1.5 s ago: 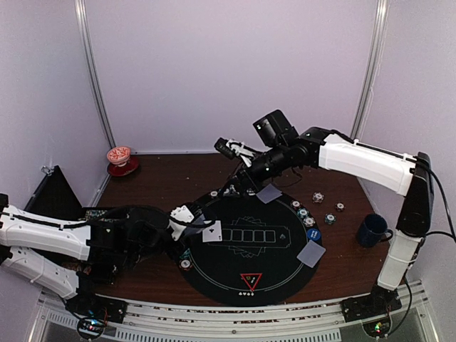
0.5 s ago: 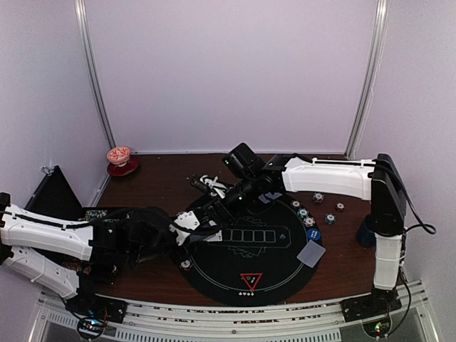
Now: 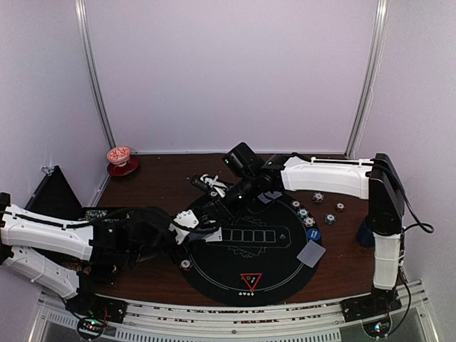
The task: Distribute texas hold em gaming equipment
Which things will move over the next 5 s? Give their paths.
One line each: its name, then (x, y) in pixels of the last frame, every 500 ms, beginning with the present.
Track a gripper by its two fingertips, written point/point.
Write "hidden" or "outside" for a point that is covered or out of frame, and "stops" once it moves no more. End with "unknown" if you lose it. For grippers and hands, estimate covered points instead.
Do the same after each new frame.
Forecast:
red diamonds playing card: (201, 229) (204, 229) (207, 229) (223, 212) (240, 194) hidden hidden (229, 223) (231, 227) stops
right gripper: (197, 220)/(208, 229) (204, 222)/(211, 227) (212, 223)/(214, 226) (230, 206)/(232, 209) (249, 189)/(251, 191) (245, 201)/(247, 204) (234, 222)/(236, 225) (228, 230)/(230, 233) (226, 236)/(228, 238) (225, 236)/(228, 241) (226, 230)/(229, 236)

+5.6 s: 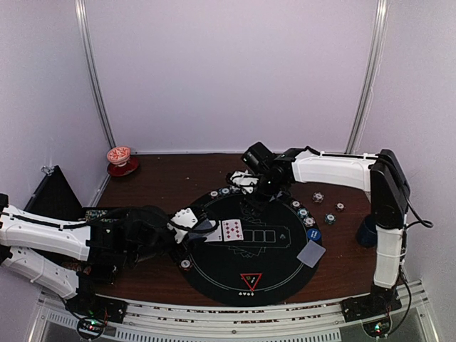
deck of blue-backed cards: (200, 229) (202, 230) (203, 233) stops
red hearts playing card: (200, 228) (202, 230) (203, 232) (204, 234) (205, 234) (207, 236) (208, 234) (209, 233) (209, 233) (209, 233) (225, 224)
left gripper: (202, 219)/(202, 232) (205, 222)/(203, 234) (207, 225)/(205, 237) (207, 226)/(205, 238) stops
right gripper: (244, 202)/(248, 213) (224, 212)/(239, 217) (206, 222)/(222, 229) (201, 225)/(216, 233) (206, 226)/(218, 233) (211, 228)/(221, 234) (214, 226)/(225, 232) (218, 221)/(230, 227) (218, 221)/(230, 227) (217, 226)/(223, 229) (232, 219)/(235, 222)

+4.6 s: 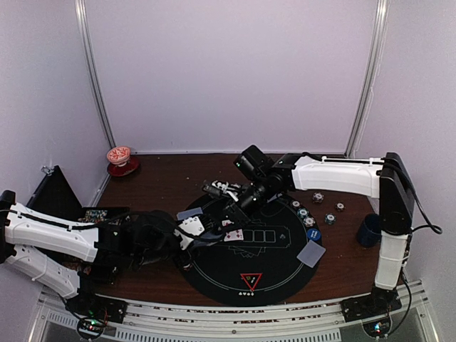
red hearts playing card: (209, 233) (231, 220) (253, 207) hidden hidden hidden hidden hidden (251, 230) stops
right gripper: (217, 227)/(220, 230) (238, 216)/(241, 218) (258, 204)/(261, 207) (261, 212)/(263, 215) (251, 233)/(253, 236) (246, 245)/(248, 248) (245, 245)/(247, 250) (245, 246)/(247, 252) (251, 243)/(254, 252) (253, 258)/(256, 267) (253, 278)/(256, 289)

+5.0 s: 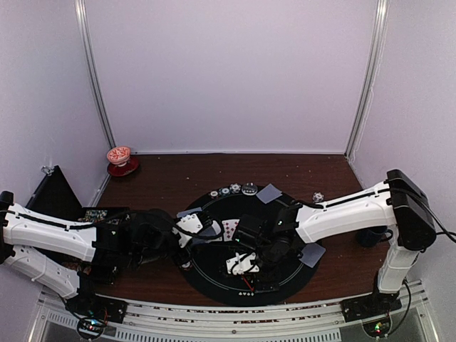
red and black triangular marker: (251, 280) (251, 280) (251, 280) (251, 280) (256, 262) (262, 244) (285, 228) (297, 229) hidden hidden hidden
right gripper: (253, 279)/(256, 291) (252, 281)/(255, 292) (249, 282)/(252, 291) (249, 282)/(252, 288) (254, 265)/(257, 271) (260, 248)/(262, 254) (281, 231)/(283, 236) (293, 231)/(294, 237) (292, 236)/(293, 242) stops

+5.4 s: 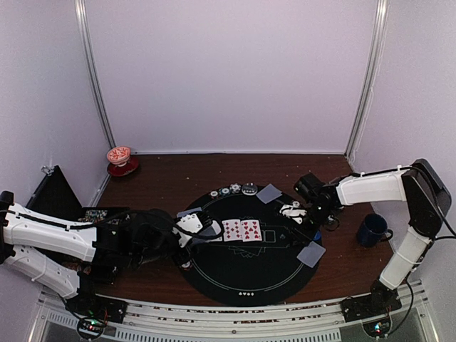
right gripper: (295, 234)/(294, 243) (297, 234)/(296, 243) (298, 234)/(297, 242) (286, 230)/(287, 238) (283, 233)/(286, 240) (283, 227)/(290, 235) (283, 218)/(295, 228) (251, 211)/(270, 217) (217, 214)/(237, 220) (202, 223)/(218, 232) (200, 224)/(216, 233)

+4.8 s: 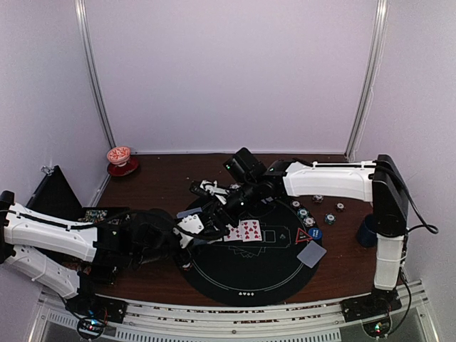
blue-backed playing card: (204, 234) (204, 234) (205, 234) (207, 235) (208, 235) (210, 236) (210, 234) (210, 235) (219, 231) (245, 214) (271, 208)
right gripper: (199, 224)/(215, 234) (200, 223)/(216, 232) (204, 224)/(219, 234) (202, 228)/(214, 237) (203, 227)/(213, 234) (212, 227)/(219, 233) (215, 225)/(221, 229) (216, 225)/(220, 229) (225, 222)/(228, 225) (253, 206)/(255, 208) (277, 202)/(280, 205)

